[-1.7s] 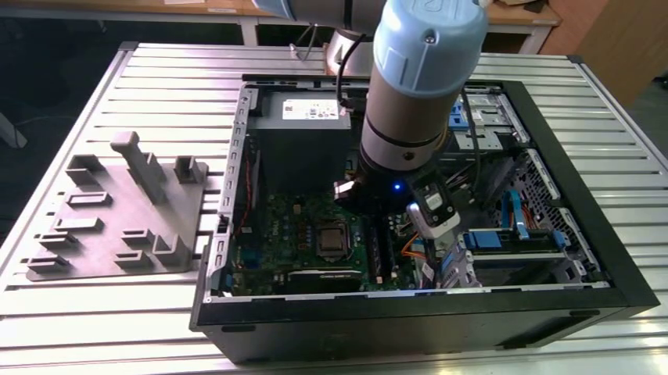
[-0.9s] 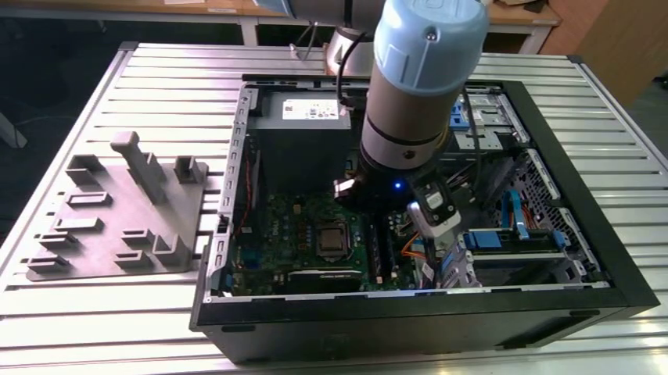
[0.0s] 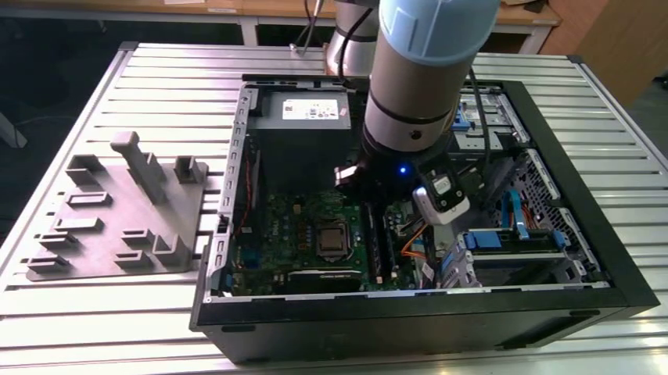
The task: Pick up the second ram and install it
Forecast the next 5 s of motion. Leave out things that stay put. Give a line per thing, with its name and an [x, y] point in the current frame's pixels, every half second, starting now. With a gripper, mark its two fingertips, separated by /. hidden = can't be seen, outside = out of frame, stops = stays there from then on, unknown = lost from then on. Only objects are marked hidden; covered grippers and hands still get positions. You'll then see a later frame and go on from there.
gripper: [380, 210]/[374, 210] [380, 209]/[374, 209] [380, 209]/[374, 209] [379, 209]/[376, 209] [377, 208]/[377, 208] [377, 208]/[377, 208] [377, 207]/[377, 207] [377, 206]/[376, 206] [376, 205]/[376, 205] [375, 201]/[375, 201] [374, 198]/[374, 198]

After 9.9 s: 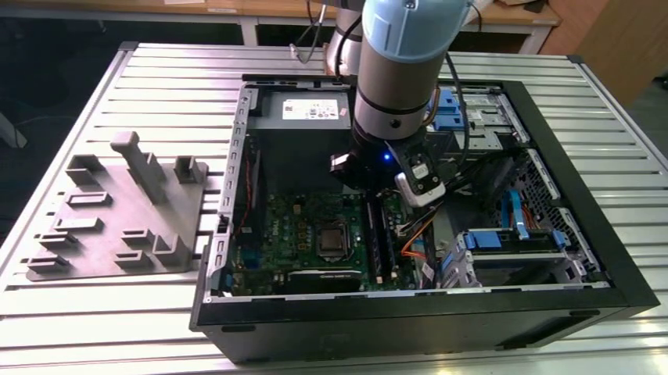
gripper: [369, 198]/[369, 198] [370, 197]/[369, 197] [370, 194]/[370, 194] [370, 195]/[370, 195] [371, 200]/[371, 200] [372, 207]/[372, 207] [373, 215]/[373, 215] [374, 222]/[374, 222] [375, 228]/[375, 228] [376, 235]/[376, 235] [377, 240]/[377, 240]

